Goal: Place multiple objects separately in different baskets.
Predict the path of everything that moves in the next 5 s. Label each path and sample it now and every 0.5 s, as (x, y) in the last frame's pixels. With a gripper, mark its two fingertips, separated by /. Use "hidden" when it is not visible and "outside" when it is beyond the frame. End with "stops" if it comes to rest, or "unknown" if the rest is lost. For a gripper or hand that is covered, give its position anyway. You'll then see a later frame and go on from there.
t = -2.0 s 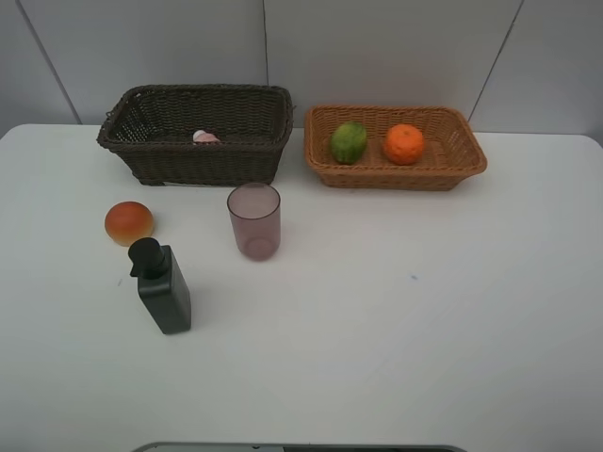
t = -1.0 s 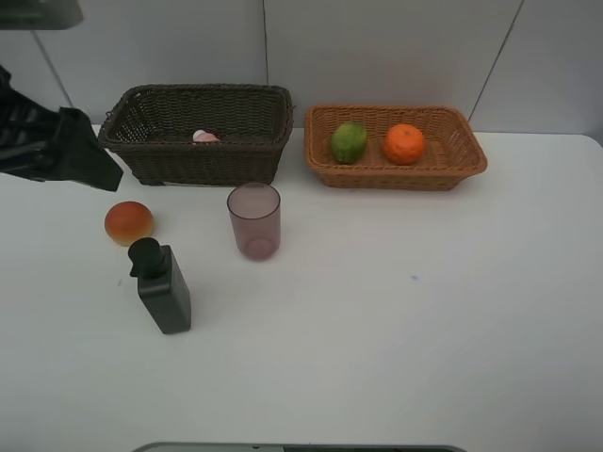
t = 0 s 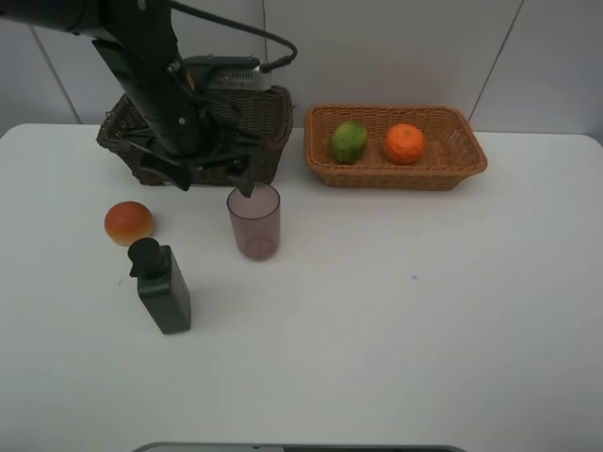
translucent pink cup: (254, 221) (254, 221) (254, 222) (251, 223) (242, 224) (242, 222) (243, 167) (220, 85) (228, 104) (235, 122) (245, 132)
black robot gripper: (184, 189)/(248, 196) (194, 205)/(253, 212) (202, 217)/(254, 222) (211, 231)/(241, 229) (218, 231)/(228, 230) (217, 228)/(228, 227) (214, 166)/(225, 164) (192, 87)/(203, 84) (204, 107)/(214, 104) (215, 126)/(226, 123) (216, 136)/(240, 135)

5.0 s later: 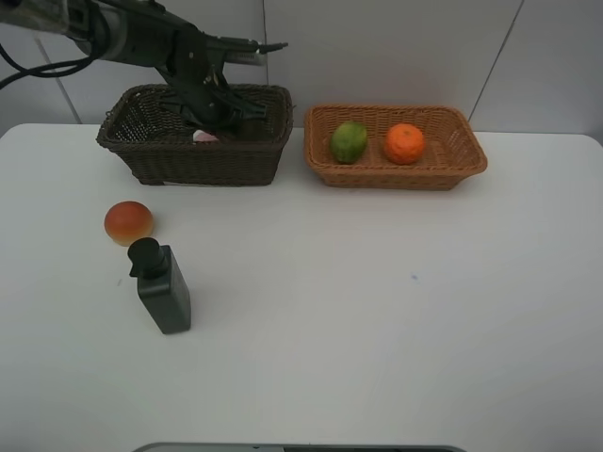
dark pump bottle: (162, 287) (162, 287) (162, 287) (162, 287) (162, 287) (162, 287) (162, 287) (161, 287) (158, 284) (156, 281) (148, 207)
black robot gripper: (215, 136)/(241, 135) (192, 111)/(242, 109) (188, 99)/(245, 106) (160, 150)/(229, 161) (106, 237)/(187, 240) (99, 269)/(180, 265) (108, 283)/(187, 273) (117, 293)/(192, 279) (121, 289)/(185, 278) (126, 286)/(178, 276) (120, 209)/(167, 202)

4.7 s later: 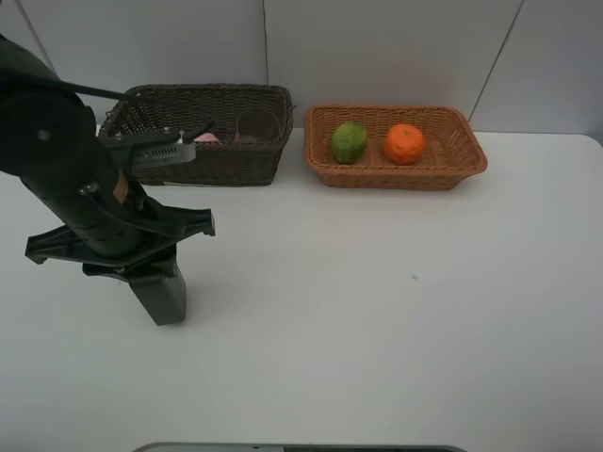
dark pump bottle: (154, 280) (144, 167) (139, 85) (150, 104) (170, 130) (169, 132) stops
black robot gripper: (127, 284)/(175, 276) (115, 167)/(163, 161) (111, 83)/(157, 79) (132, 104)/(169, 101) (156, 132)/(189, 126) (149, 131)/(192, 125) (119, 98)/(170, 93) (82, 78)/(141, 74) (49, 147)/(117, 144) (50, 193)/(118, 194) (75, 203)/(136, 206)

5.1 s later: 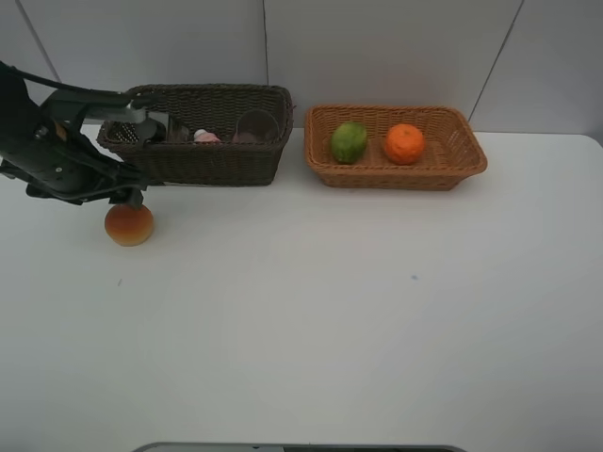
red-orange peach: (129, 223) (129, 223) (130, 223) (131, 223) (130, 223) (159, 209) (248, 160) (340, 127) (372, 132) (375, 144) (379, 155)
black robot gripper: (78, 204)/(139, 208) (95, 212)/(153, 216) (104, 229)/(159, 233) (108, 228)/(154, 232) (107, 227)/(154, 232) (135, 211)/(183, 220) (227, 158)/(273, 171) (320, 123)/(364, 137) (352, 129)/(392, 141) (356, 139)/(395, 152) (358, 147)/(397, 161)

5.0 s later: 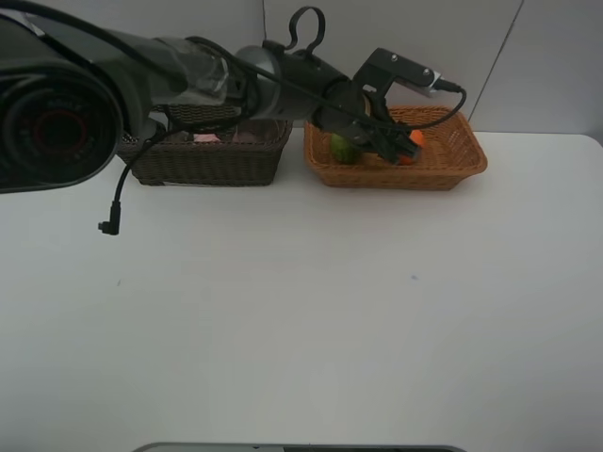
black robot gripper: (360, 149)/(399, 163) (339, 126)/(384, 141) (318, 103)/(369, 120) (217, 84)/(280, 92) (49, 101)/(127, 101) outside outside outside outside outside outside

